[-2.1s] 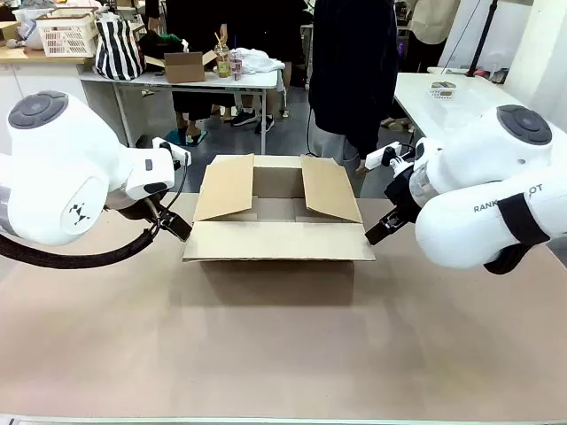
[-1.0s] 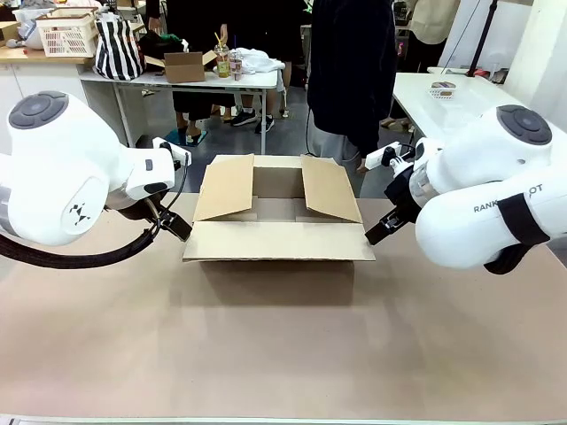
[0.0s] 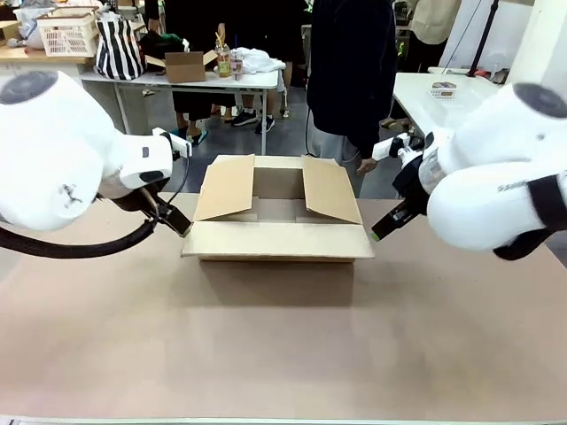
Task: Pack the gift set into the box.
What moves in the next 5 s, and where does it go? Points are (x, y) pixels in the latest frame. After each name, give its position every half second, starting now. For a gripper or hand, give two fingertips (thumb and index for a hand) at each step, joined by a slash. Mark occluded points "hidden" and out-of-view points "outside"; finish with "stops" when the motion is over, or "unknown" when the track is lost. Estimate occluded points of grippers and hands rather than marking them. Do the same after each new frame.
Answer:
hand on the left: (357, 172)/(365, 172) (357, 171)/(365, 172) (356, 170)/(364, 172) (381, 156)/(384, 163) (422, 134)/(418, 147) outside outside outside outside (452, 65)/(442, 78) outside
robot's left gripper: (183, 233)/(153, 213) (158, 173)/(127, 153) (176, 193)/(153, 178) (129, 147)/(128, 168) (116, 124)/(111, 155) (115, 128)/(111, 158) (125, 121)/(106, 144) (241, 144)/(202, 147) (278, 173)/(240, 167) (264, 171)/(225, 163) (268, 184)/(228, 173)
robot's right gripper: (405, 216)/(375, 235) (470, 166)/(433, 191) (420, 181)/(390, 186) (406, 168)/(403, 126) (421, 154)/(420, 105) (421, 154)/(425, 102) stops

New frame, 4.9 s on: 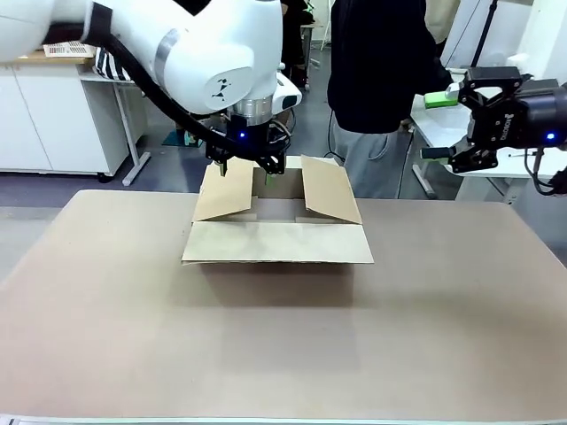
hand on the left: outside outside (461, 74)/(464, 81) (469, 120)/(462, 132) outside outside outside outside outside outside outside
robot's left gripper: (267, 183)/(226, 173) (264, 191)/(226, 179) (259, 197)/(222, 185) (251, 190)/(215, 175) (244, 181)/(207, 164) (228, 164)/(189, 147) (209, 163)/(169, 150) (198, 167)/(156, 161) (189, 170)/(149, 175) (171, 181)/(131, 190) (171, 187)/(133, 198)

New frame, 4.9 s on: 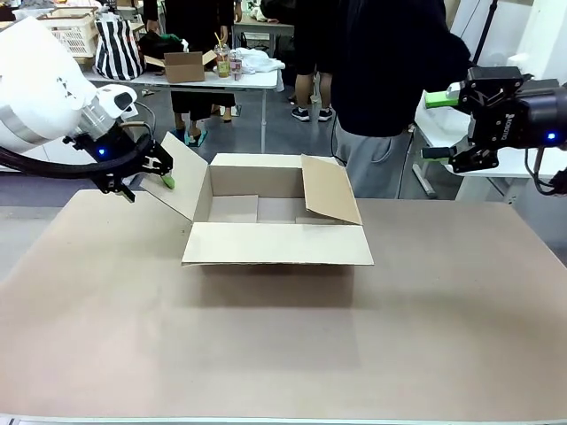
white perforated plastic basket: (456, 108) hidden (456, 108) hidden hidden hidden hidden hidden hidden (483, 117) (468, 108)
gray CAMPUS zipper pouch: hidden hidden (502, 127) (502, 127) (502, 127) (502, 127) (502, 127) (502, 127) (506, 122) (510, 118) hidden
hand on the left: outside (537, 135)/(532, 147) (532, 116)/(527, 129) outside outside outside outside (475, 136)/(494, 142) (483, 127)/(504, 130) (492, 118)/(513, 118) outside
robot's right gripper: (421, 154)/(425, 103) (401, 169)/(390, 124) (354, 171)/(315, 154) (335, 176)/(292, 179) (374, 184)/(330, 188) (366, 200)/(328, 203) (337, 178)/(298, 184) (341, 180)/(306, 196) (349, 169)/(316, 189) (380, 153)/(343, 173) (379, 157)/(342, 177)

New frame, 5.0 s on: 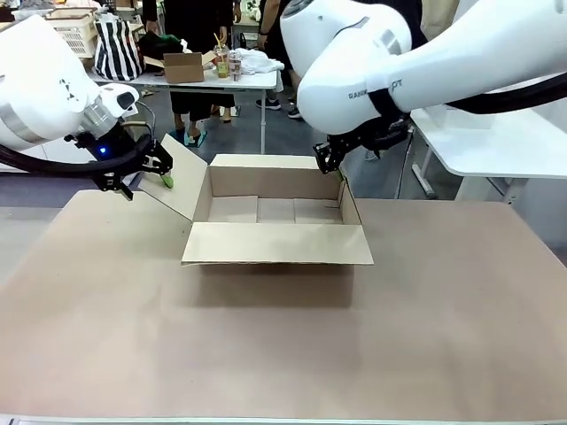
white perforated plastic basket: (468, 108) (463, 108) hidden hidden hidden hidden hidden hidden hidden (386, 115) (332, 112)
gray CAMPUS zipper pouch: hidden (457, 111) hidden hidden hidden hidden hidden hidden hidden (383, 108) (323, 105)
hand on the left: outside outside outside outside outside outside outside outside outside (371, 107)/(374, 119) (290, 96)/(288, 108)
robot's right gripper: (379, 157)/(342, 177) (398, 177)/(360, 175) (409, 200)/(375, 185) stops

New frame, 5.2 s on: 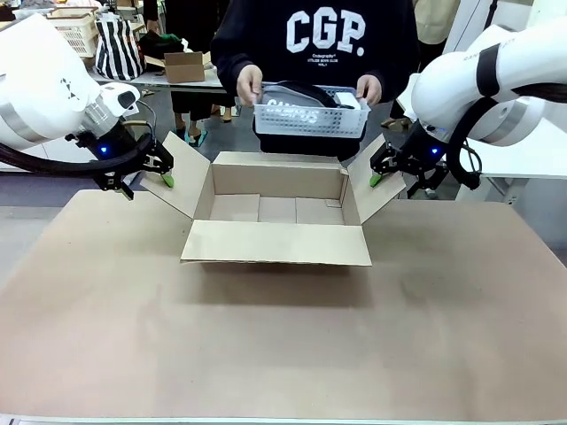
white perforated plastic basket: (311, 112) (283, 150) (279, 191) (278, 207) stops
gray CAMPUS zipper pouch: (299, 104) (270, 145) (267, 190) (267, 206) stops
small white box: (347, 104) (330, 143) (325, 191) (323, 208) stops
hand on the left: (258, 91)/(253, 104) (223, 132)/(213, 141) (221, 181)/(210, 191) (222, 197)/(210, 209) (221, 198)/(208, 210) (246, 152)/(242, 162) outside outside outside outside outside
hand on the right: (359, 96)/(369, 104) (342, 131)/(353, 142) (332, 168)/(347, 183) (325, 182)/(343, 203) (323, 185)/(342, 203) (334, 151)/(342, 165) outside outside outside outside (377, 191)/(379, 198)
robot's left gripper: (170, 185)/(132, 196) (170, 185)/(132, 196) (170, 185)/(132, 196) (170, 185)/(132, 196) (170, 185)/(132, 196) (170, 185)/(132, 196) (170, 185)/(132, 196) (170, 185)/(132, 196) (170, 185)/(132, 196) (170, 185)/(132, 197) (152, 138)/(122, 162)
robot's right gripper: (407, 197)/(372, 184) (407, 197)/(372, 184) (407, 197)/(372, 184) (407, 197)/(372, 184) (407, 197)/(372, 184) (407, 197)/(372, 184) (407, 197)/(372, 184) (407, 197)/(372, 184) (407, 197)/(372, 184) (407, 197)/(372, 184) (420, 149)/(396, 123)

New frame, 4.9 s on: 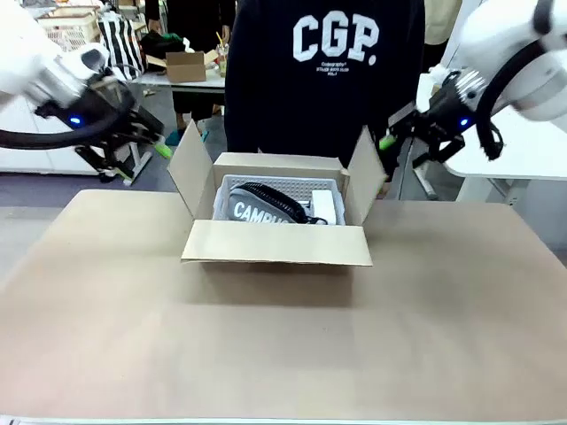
hand on the left: outside outside outside (209, 178)/(203, 188) (201, 160)/(184, 168) (214, 169)/(197, 179) (218, 173)/(204, 182) (211, 179)/(200, 194) (202, 187)/(193, 215) (214, 178)/(216, 202) (239, 192)/(214, 216)
hand on the right: (378, 191)/(380, 197) (374, 192)/(373, 198) (374, 191)/(371, 197) (375, 189)/(370, 196) (352, 160)/(357, 169) (339, 174)/(345, 180) (335, 179)/(341, 184) (326, 176)/(330, 184) (309, 169)/(311, 184) (301, 167)/(304, 184) (304, 177)/(312, 189)
robot's left gripper: (165, 156)/(131, 175) (62, 68)/(72, 120) stops
robot's right gripper: (412, 165)/(382, 144) (474, 134)/(488, 83) stops

